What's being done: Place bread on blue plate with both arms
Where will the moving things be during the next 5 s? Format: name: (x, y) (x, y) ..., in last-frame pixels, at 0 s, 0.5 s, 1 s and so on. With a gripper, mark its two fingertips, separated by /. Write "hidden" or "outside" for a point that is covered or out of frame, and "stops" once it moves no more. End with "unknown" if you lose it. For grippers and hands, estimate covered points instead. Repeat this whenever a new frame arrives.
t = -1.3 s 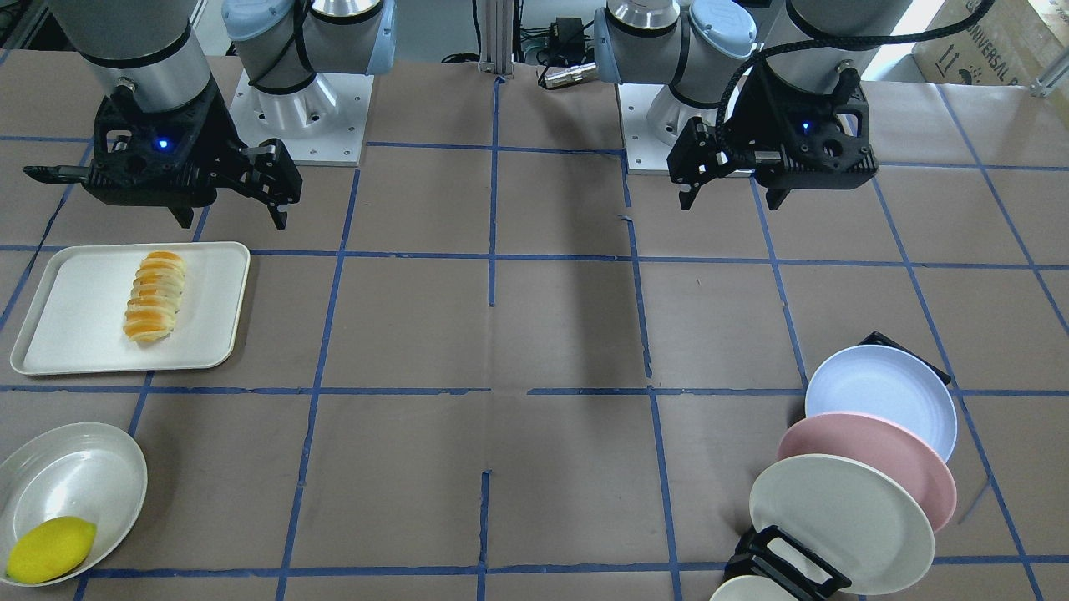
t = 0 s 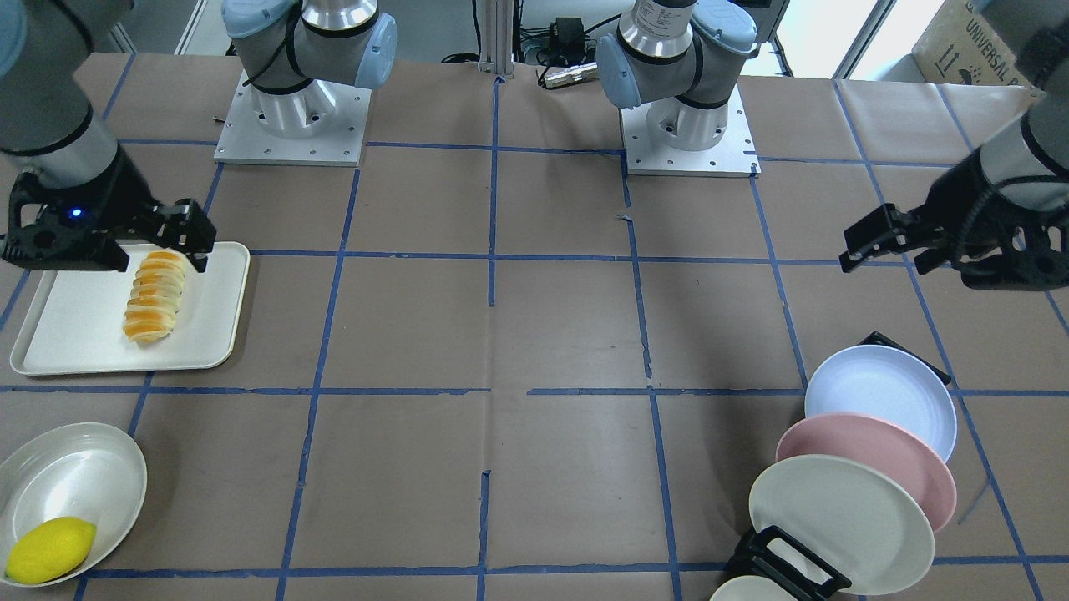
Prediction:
striped bread loaf: (155, 296) (155, 296) (155, 296) (155, 296) (150, 293) (129, 258) (94, 195) (110, 180) (160, 200) (211, 219) (240, 235)
blue plate: (880, 404) (880, 404) (880, 404) (880, 404) (880, 404) (878, 375) (874, 321) (804, 312) (687, 335) (570, 358) (502, 378)
robot's left gripper: (925, 275)/(857, 274) (1002, 330)/(941, 324) (1006, 396)/(951, 390) (977, 414)/(932, 408) (947, 419)/(939, 419) (958, 417)/(955, 416) (966, 347)/(964, 347) (876, 280)/(873, 279) (727, 290)/(725, 290) (617, 358)/(615, 357) (560, 400)/(558, 399)
robot's right gripper: (190, 274)/(118, 274) (171, 292)/(112, 293) (174, 299)/(119, 301) (183, 300)/(131, 302) (172, 302)/(146, 304) (132, 283)/(122, 283) (82, 211)/(72, 211) (148, 175)/(137, 175) (232, 213)/(222, 214) (239, 230)/(229, 230) (241, 232)/(231, 233)

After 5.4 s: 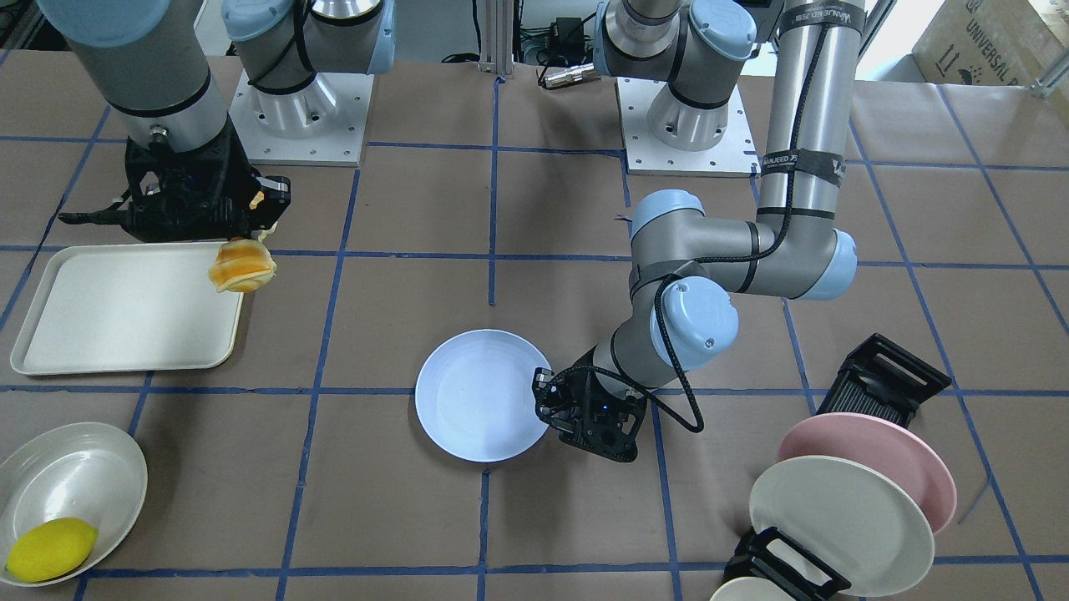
striped bread loaf: (247, 245) (329, 295) (397, 338) (434, 367) (472, 395) (479, 403) stops
robot's left gripper: (557, 417)/(546, 413) (644, 411)/(591, 398) (760, 292)/(686, 286) (785, 208)/(707, 203) (793, 203)/(713, 200) stops
robot's right gripper: (253, 246)/(244, 247) (315, 286)/(306, 287) (430, 363)/(423, 365) (478, 409)/(471, 410) (479, 406)/(472, 407) (495, 399)/(458, 408) (504, 392)/(441, 407) (425, 404)/(345, 412) (303, 345)/(210, 346) (281, 262)/(189, 262) (300, 221)/(214, 222)

